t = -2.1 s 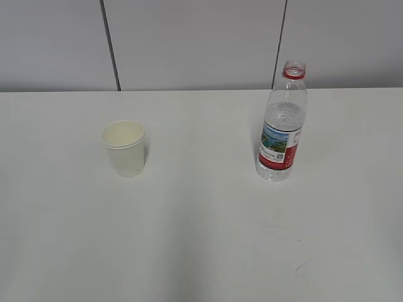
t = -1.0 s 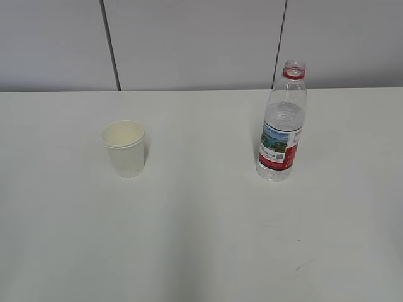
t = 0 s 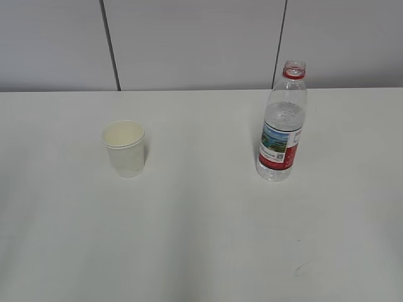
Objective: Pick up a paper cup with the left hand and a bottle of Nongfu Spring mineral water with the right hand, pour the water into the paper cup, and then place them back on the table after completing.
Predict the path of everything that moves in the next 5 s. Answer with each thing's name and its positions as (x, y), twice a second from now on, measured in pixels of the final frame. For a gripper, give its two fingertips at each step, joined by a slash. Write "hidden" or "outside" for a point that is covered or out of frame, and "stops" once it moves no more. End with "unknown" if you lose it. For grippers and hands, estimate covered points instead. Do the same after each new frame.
robot's left gripper: outside outside outside (5, 116)/(20, 117) (40, 141)/(54, 144) (62, 170)/(77, 176) (80, 158)/(110, 169) (107, 150)/(135, 160) (119, 148)/(143, 155) (122, 148)/(140, 153) (123, 148)/(140, 153)
robot's right gripper: outside outside outside outside (397, 115)/outside (399, 107)/outside (402, 97)/outside (402, 96)/outside (402, 93)/outside outside (392, 102)/outside

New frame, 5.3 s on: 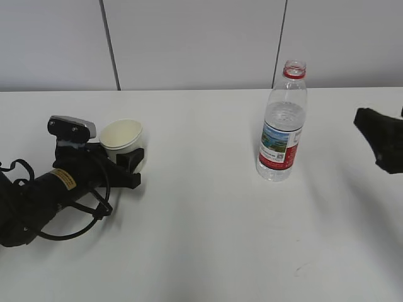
white paper cup: (124, 147) (125, 147) (127, 147) (127, 148) (128, 148) (129, 149) (131, 151) (136, 154) (140, 157) (148, 162) (158, 168)
clear water bottle with red label: (281, 125) (281, 125) (281, 125) (280, 120) (279, 117) (277, 113) (276, 110) (276, 110) (276, 110) (273, 112) (270, 113)
robot's left gripper: (123, 148)/(140, 153) (123, 148)/(140, 153) (126, 149)/(143, 155) (127, 149)/(144, 155) (127, 149)/(145, 155) (128, 150)/(145, 156) (130, 150)/(146, 157) (136, 153)/(152, 161) (140, 155)/(154, 163) (150, 162)/(163, 170) (162, 169)/(175, 177)
robot's right gripper: (364, 115)/outside (319, 133)/(355, 124) (292, 139)/(323, 133) (276, 139)/(304, 133) (267, 133)/(293, 127) (261, 126)/(287, 118) (260, 125)/(283, 119) (261, 125)/(281, 119) (261, 125)/(281, 119) (256, 132)/(275, 123) (255, 134)/(272, 124)

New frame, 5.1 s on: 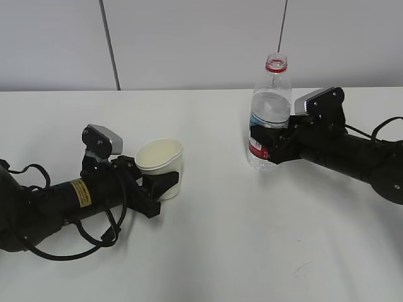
white paper cup: (160, 169) (172, 172) (191, 176) (193, 165) (196, 155) (200, 153) stops
clear water bottle with red label: (269, 114) (266, 118) (271, 119) (267, 104) (259, 97) (261, 93) (263, 94) (265, 96) (267, 96) stops
robot's left gripper: (162, 169)/(175, 177) (170, 175)/(182, 184) (193, 175)/(204, 186) (197, 165)/(208, 175) (199, 155)/(210, 165) (202, 155)/(213, 164) (201, 151)/(213, 160) stops
robot's right gripper: (255, 134)/(271, 125) (251, 139)/(266, 127) (263, 137)/(278, 122) (263, 121)/(277, 103) (253, 117)/(265, 96) (258, 110)/(267, 88) (261, 111)/(268, 88) (267, 113)/(271, 88) (269, 110)/(272, 85) (272, 107)/(274, 82) (273, 108)/(274, 83)

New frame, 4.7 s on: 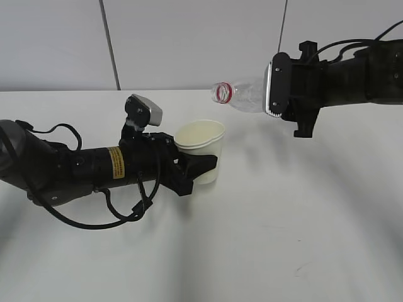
clear water bottle with red label: (269, 94) (269, 95) (267, 94) (264, 93) (263, 92) stops
robot's right gripper: (273, 107)/(274, 83) (273, 107)/(274, 82) (267, 104)/(266, 79) (268, 101)/(266, 76) (269, 102)/(266, 77) (271, 102)/(268, 77) (269, 103)/(265, 79) (268, 99)/(264, 74) stops

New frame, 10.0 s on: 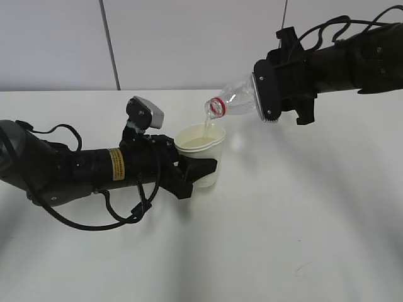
white paper cup: (200, 155) (200, 154) (199, 152) (195, 149) (190, 146) (188, 146) (173, 140) (153, 134) (133, 129) (120, 124) (117, 121)
clear water bottle with red label: (260, 91) (259, 88) (258, 83) (258, 78) (264, 72) (276, 67) (261, 82) (255, 88) (253, 90) stops
robot's left gripper: (201, 154)/(212, 164) (201, 154)/(212, 164) (200, 151)/(211, 161) (198, 149)/(210, 158) (190, 145)/(202, 154) (190, 146)/(202, 154) (177, 141)/(189, 148) (147, 130)/(159, 136) (128, 127)/(141, 133) (120, 123)/(134, 129) (118, 126)/(132, 131)
robot's right gripper: (270, 94)/(264, 71) (268, 95)/(264, 70) (265, 95)/(266, 71) (257, 95)/(267, 73) (254, 93)/(270, 77) (268, 83)/(285, 72) (253, 100)/(267, 89) (244, 112)/(256, 101) (243, 108)/(256, 97) stops

